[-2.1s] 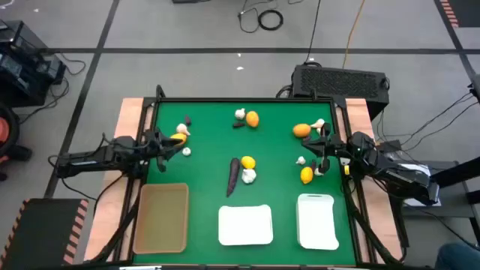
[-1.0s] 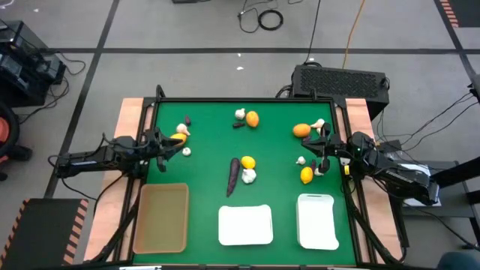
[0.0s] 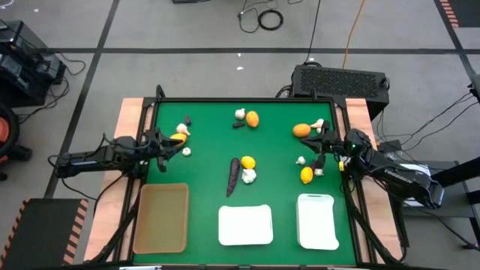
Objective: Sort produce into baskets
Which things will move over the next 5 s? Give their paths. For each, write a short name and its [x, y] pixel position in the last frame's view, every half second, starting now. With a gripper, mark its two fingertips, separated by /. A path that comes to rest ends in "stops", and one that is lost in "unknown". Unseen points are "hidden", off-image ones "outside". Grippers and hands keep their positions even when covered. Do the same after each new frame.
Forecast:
robot's left gripper: [183, 142]/[184, 147] [183, 142]/[184, 147] [183, 142]/[184, 147] [183, 142]/[184, 147] [183, 142]/[184, 147] [183, 140]/[183, 143] [181, 134]/[182, 137] [199, 143]/[200, 148] [235, 169]/[235, 176] [245, 168]/[245, 175] [247, 166]/[247, 178]
robot's right gripper: [300, 140]/[300, 140] [300, 140]/[300, 140] [300, 140]/[300, 140] [300, 140]/[300, 140] [300, 140]/[300, 140] [300, 140]/[300, 140] [300, 139]/[300, 139] [311, 130]/[311, 130] [291, 153]/[291, 153] [264, 173]/[264, 173] [263, 189]/[263, 189]

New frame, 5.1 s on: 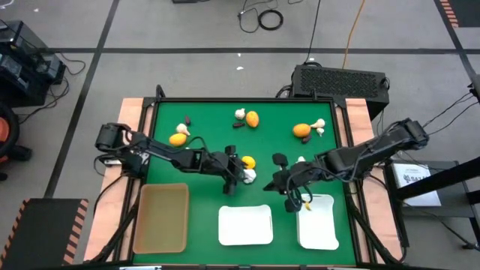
large white garlic bulb: [249, 176] [249, 176] [249, 176] [230, 183] [206, 192] [182, 201] [176, 204] [174, 207] stops
robot's left gripper: [248, 166]/[247, 179] [249, 167]/[248, 179] [246, 166]/[247, 178] [247, 169]/[247, 174] [243, 168]/[243, 168] [185, 190]/[185, 191] [168, 197]/[168, 198] [169, 196]/[170, 201] [176, 187]/[177, 192] [184, 155]/[186, 160] [183, 143]/[185, 147]
robot's right gripper: [264, 190]/[264, 190] [264, 189]/[264, 189] [260, 181]/[260, 181] [262, 175]/[262, 175] stops

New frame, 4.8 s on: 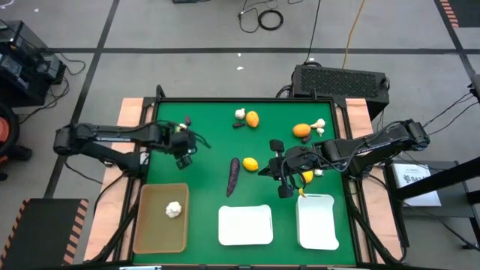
robot's left gripper: [182, 145]/[185, 149] [187, 143]/[189, 149] [185, 143]/[190, 151] [184, 144]/[189, 152] [186, 147]/[189, 151] [187, 149]/[188, 149] [191, 150]/[191, 150] [183, 181]/[183, 181] [167, 203]/[167, 203] [167, 194]/[168, 198] [195, 176]/[197, 182]

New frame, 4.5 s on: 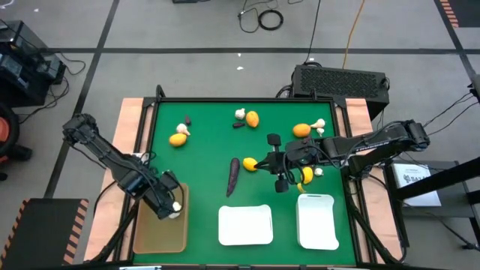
robot's left gripper: [167, 194]/[168, 198] [195, 176]/[197, 182] [228, 151]/[229, 157] [228, 143]/[229, 149] [217, 130]/[219, 135] [214, 142]/[215, 147] [202, 147]/[202, 153] stops
robot's right gripper: [254, 167]/[254, 167] [254, 167]/[254, 167] [253, 146]/[253, 146] [242, 108]/[242, 108] [241, 105]/[241, 105] [288, 129]/[288, 129] [317, 123]/[317, 123] [320, 124]/[322, 123] [318, 120]/[328, 118] [319, 118]/[329, 118] [316, 121]/[326, 123]

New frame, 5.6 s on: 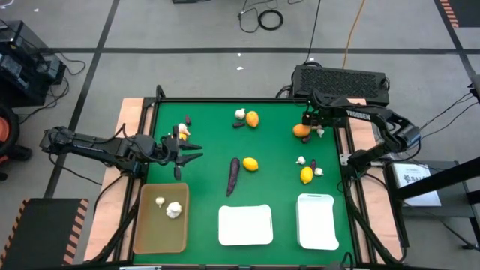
pinkish long-stemmed garlic bulb: [317, 125] [312, 119] [286, 108] [239, 137] [196, 180] [174, 200] stops
robot's left gripper: [203, 148]/[203, 154] [201, 142]/[202, 148] [197, 136]/[199, 141] [196, 146]/[197, 152] [186, 130]/[189, 135] [183, 128]/[186, 133] [184, 130]/[187, 135] [186, 134]/[189, 139] [187, 135]/[189, 141] [190, 137]/[192, 143] [192, 138]/[194, 143]
robot's right gripper: [318, 123]/[324, 124] [317, 118]/[321, 119] [283, 100]/[286, 100] [238, 139]/[239, 136] [192, 185]/[192, 179] [172, 203]/[172, 197] [174, 202]/[174, 192] [184, 195]/[184, 183] [226, 168]/[227, 156] [271, 156]/[275, 145] [307, 158]/[315, 151]

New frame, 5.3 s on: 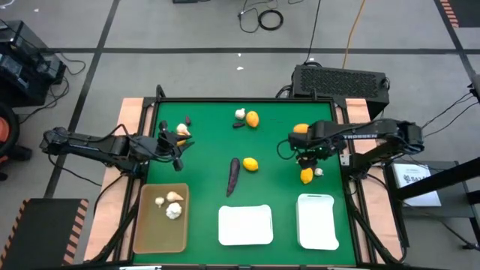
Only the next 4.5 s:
small white garlic bulb: hidden [301, 160] [301, 160] hidden hidden [239, 154] [208, 177] [183, 199] [175, 207] [179, 204]
robot's right gripper: [316, 162]/[325, 157] [295, 159]/[304, 155] [296, 161]/[305, 157] [298, 163]/[305, 159] [297, 160]/[300, 159] [249, 154]/[251, 152] [207, 178]/[207, 175] [174, 206]/[174, 202] stops

